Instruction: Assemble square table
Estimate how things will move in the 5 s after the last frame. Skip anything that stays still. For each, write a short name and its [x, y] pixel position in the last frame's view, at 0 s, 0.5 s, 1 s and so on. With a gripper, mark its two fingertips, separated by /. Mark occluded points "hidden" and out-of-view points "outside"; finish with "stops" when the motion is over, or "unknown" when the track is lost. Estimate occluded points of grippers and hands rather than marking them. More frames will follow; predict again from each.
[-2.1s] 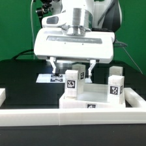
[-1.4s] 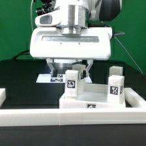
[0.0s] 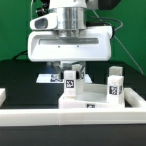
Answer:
white tagged table leg: [70, 84] [73, 84] [78, 85] [81, 85] [81, 85] [81, 85] stops
white square tabletop: [94, 99] [96, 99] [98, 98] [99, 97] [99, 97] [99, 97] [99, 97] [99, 97] [99, 97] stops
white tagged table leg: [115, 90] [118, 89] [122, 87] [123, 86] [124, 86] [124, 86] [124, 86] [124, 86] [124, 86] stops
white tagged table leg: [115, 81] [116, 80] [113, 79] [111, 78] stops
gripper: [64, 79]/[76, 78] [69, 78]/[79, 79] [75, 78]/[82, 80] [78, 78]/[84, 81] [74, 78]/[93, 81] [69, 80]/[94, 80] [69, 80]/[95, 79] [70, 80]/[94, 79] [76, 80]/[87, 79] [77, 80]/[87, 80] [80, 79]/[85, 81]

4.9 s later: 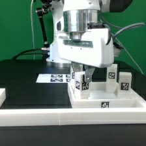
gripper: [80, 79]/[86, 81] [81, 79]/[83, 82] [80, 78]/[88, 83] [76, 79]/[95, 82] [75, 80]/[99, 81] [74, 81]/[99, 81] [70, 82]/[95, 80] [77, 81]/[88, 81] [77, 81]/[87, 81] [78, 81]/[86, 82] [79, 81]/[84, 83]

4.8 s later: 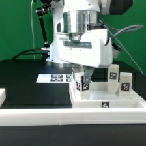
white tagged table leg: [82, 86] [82, 86] [82, 87] [83, 87] [83, 87] [81, 87] [79, 86] [78, 86] [78, 86] stops
gripper: [79, 81]/[85, 82] [79, 81]/[83, 83] [73, 80]/[89, 83] [70, 81]/[94, 82] [67, 82]/[93, 81] [72, 82]/[88, 81] [74, 81]/[85, 81] [73, 81]/[82, 82] [75, 80]/[80, 82] [79, 80]/[79, 83] [77, 80]/[81, 84]

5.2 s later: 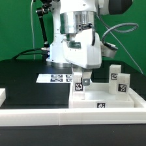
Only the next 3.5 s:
white tagged table leg: [79, 86] [79, 86] [79, 86] [79, 86] [79, 86] [78, 86] [71, 86] [67, 86]
white square tabletop: [99, 98] [99, 98] [99, 98] [99, 98] [99, 98] [98, 98] [94, 99] [91, 100]
white tagged table leg: [123, 87] [123, 87] [123, 87] [123, 87] [123, 87] [122, 88] [115, 90] [111, 91]
gripper: [77, 80]/[85, 84] [72, 81]/[90, 84] [70, 82]/[93, 83] [68, 82]/[93, 82] [72, 82]/[87, 82] [75, 82]/[86, 82] [67, 81]/[76, 83] [61, 80]/[75, 83]

